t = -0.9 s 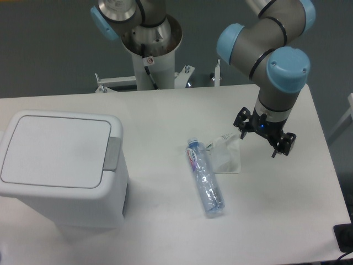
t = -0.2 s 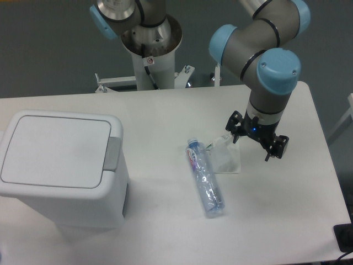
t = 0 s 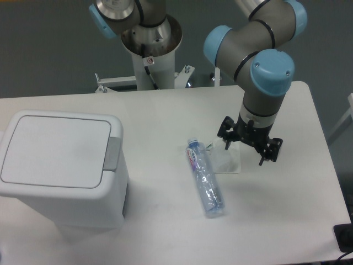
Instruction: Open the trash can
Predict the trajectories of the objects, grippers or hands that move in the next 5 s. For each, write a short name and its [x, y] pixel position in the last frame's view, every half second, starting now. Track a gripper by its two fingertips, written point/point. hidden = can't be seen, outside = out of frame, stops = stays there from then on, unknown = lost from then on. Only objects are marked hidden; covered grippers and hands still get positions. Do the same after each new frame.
white trash can lid: [56, 151] [56, 151] [56, 151] [56, 151] [56, 151] [56, 151] [49, 147] [24, 132] [17, 133] [13, 134] [13, 134]
gripper: [262, 161]/[230, 147] [246, 171]/[212, 159] [222, 171]/[187, 159] [191, 166]/[152, 152] [165, 173]/[126, 158] [156, 173]/[118, 160] [155, 172]/[117, 159] [154, 172]/[116, 159] [160, 170]/[119, 156] [226, 171]/[189, 161] [248, 164]/[212, 157]

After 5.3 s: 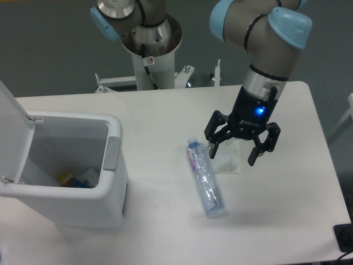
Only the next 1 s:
gripper: [250, 162]/[214, 156] [254, 164]/[218, 158] [261, 160]/[226, 154]

